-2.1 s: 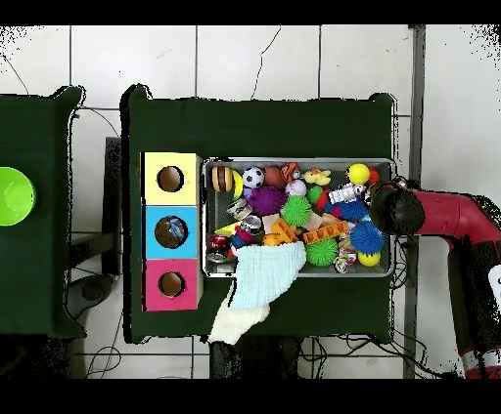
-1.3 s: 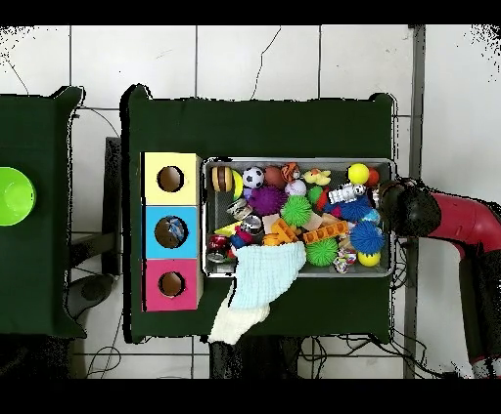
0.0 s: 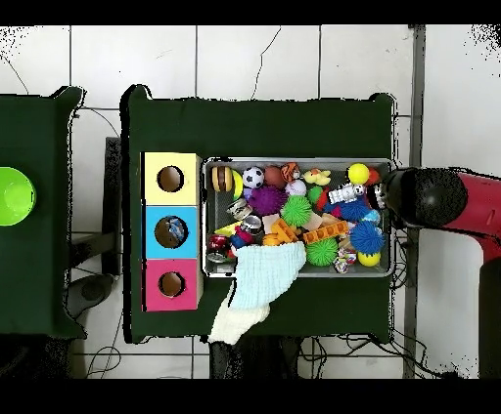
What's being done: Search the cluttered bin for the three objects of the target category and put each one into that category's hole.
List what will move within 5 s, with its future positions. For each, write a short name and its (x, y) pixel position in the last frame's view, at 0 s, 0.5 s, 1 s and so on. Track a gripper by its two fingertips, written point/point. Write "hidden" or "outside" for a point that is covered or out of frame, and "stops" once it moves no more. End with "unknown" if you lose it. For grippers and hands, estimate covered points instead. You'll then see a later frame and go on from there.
yellow ball: (358, 173) (358, 173) (355, 175) (346, 177) (337, 177) stops
red ball: (371, 176) (371, 176) (371, 176) (368, 177) (360, 177) stops
silver toy robot: (347, 193) (347, 193) (345, 194) (336, 195) (316, 191) stops
gripper: (381, 191)/(396, 187) (386, 186)/(403, 182) (369, 197)/(384, 193) (359, 195)/(374, 192) (368, 179)/(383, 174) (379, 174)/(394, 170) (387, 174)/(387, 174) (382, 184)/(397, 179) (390, 190)/(405, 185) (389, 199)/(404, 195) (386, 210)/(401, 206)

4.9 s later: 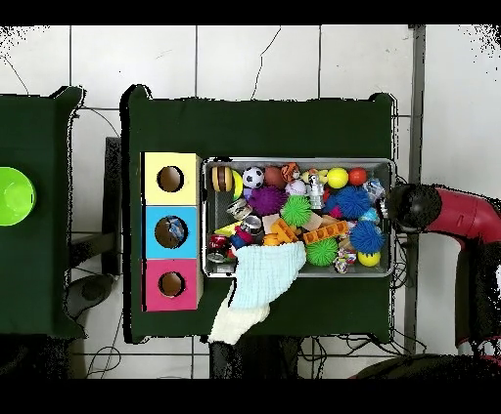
crushed clear plastic bottle with blue label: (373, 190) (373, 190) (373, 183) (373, 180) (366, 182) (366, 184) (367, 183) (365, 180) (365, 180) hidden hidden
yellow ball: (337, 177) (337, 177) (335, 179) (335, 177) (327, 178) (328, 178) (329, 179) (328, 179) (328, 179) (326, 179) (324, 178)
red ball: (357, 176) (357, 176) (356, 176) (355, 176) (346, 176) (347, 177) (348, 177) (348, 177) (348, 177) (342, 178) hidden
blue spiky ball: (353, 202) (353, 202) (352, 201) (352, 201) (350, 201) (351, 202) (352, 202) (348, 202) (348, 202) (341, 205) (341, 205)
gripper: (387, 208)/(401, 204) (385, 209)/(399, 206) (379, 199)/(394, 196) (380, 194)/(391, 192) (386, 193)/(390, 192) (387, 195)/(391, 194) (391, 196)/(394, 195) (381, 186)/(381, 186) (366, 179)/(366, 179) (341, 172)/(344, 172) (337, 169)/(351, 165)

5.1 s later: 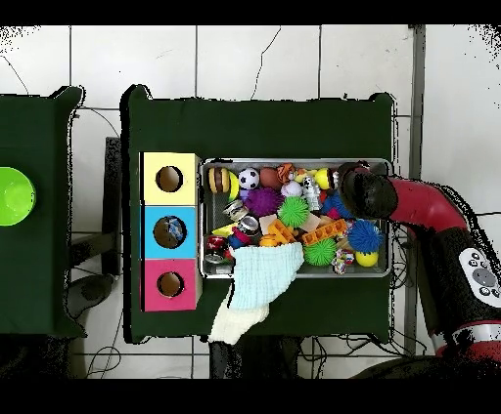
gripper: (337, 169)/(351, 165) (342, 170)/(357, 165) (368, 168)/(385, 162) (381, 182)/(396, 178) (376, 193)/(391, 190) (375, 185)/(390, 182) (368, 184)/(384, 180) (368, 175)/(385, 170) (355, 187)/(370, 183) (345, 194)/(358, 191) (352, 188)/(366, 183)

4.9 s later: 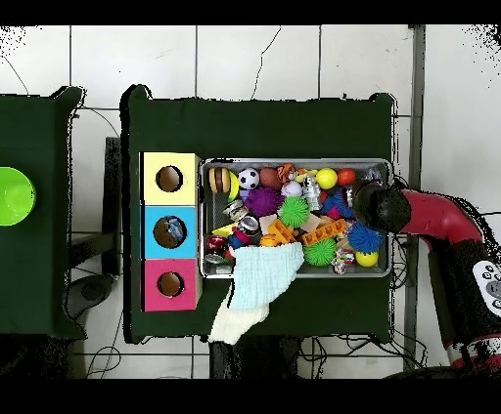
gripper: (353, 188)/(367, 183) (365, 181)/(380, 176) (366, 181)/(381, 177) (354, 189)/(368, 186) (359, 185)/(373, 181) (359, 183)/(372, 179) (363, 183)/(369, 180) (366, 184)/(372, 182) (381, 179)/(381, 179) (385, 178)/(385, 178) (382, 183)/(382, 183)

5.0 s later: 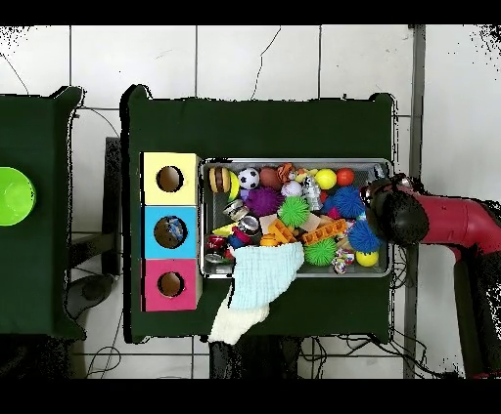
crushed clear plastic bottle with blue label: (377, 174) (371, 174) (348, 167) (295, 171) (246, 193) (201, 223) (173, 230) (181, 230) (181, 227) (175, 220) (189, 211)
gripper: (383, 181)/(383, 181) (380, 182)/(380, 182) (359, 174)/(359, 174) (303, 178)/(303, 178) (249, 203)/(249, 203) (201, 228)/(201, 228) (171, 237)/(171, 237) (188, 236)/(188, 236) (186, 232)/(186, 232) (168, 222)/(168, 222) (196, 211)/(196, 211)

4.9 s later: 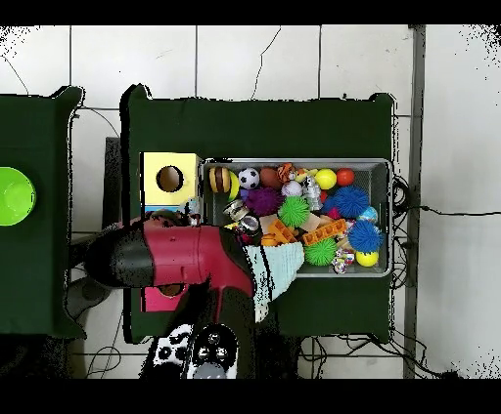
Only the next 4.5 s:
crushed clear plastic bottle with blue label: (189, 211) (188, 213) (181, 218) (181, 220) (175, 221) (167, 224) (170, 227) (172, 229) hidden hidden
gripper: (192, 212)/(192, 212) (193, 216)/(193, 216) (178, 223)/(178, 223) (180, 222)/(180, 222) (173, 225)/(173, 225) (160, 227)/(166, 227) (149, 228)/(167, 228) (153, 227)/(171, 228) (171, 216)/(190, 218) (236, 194)/(255, 201)

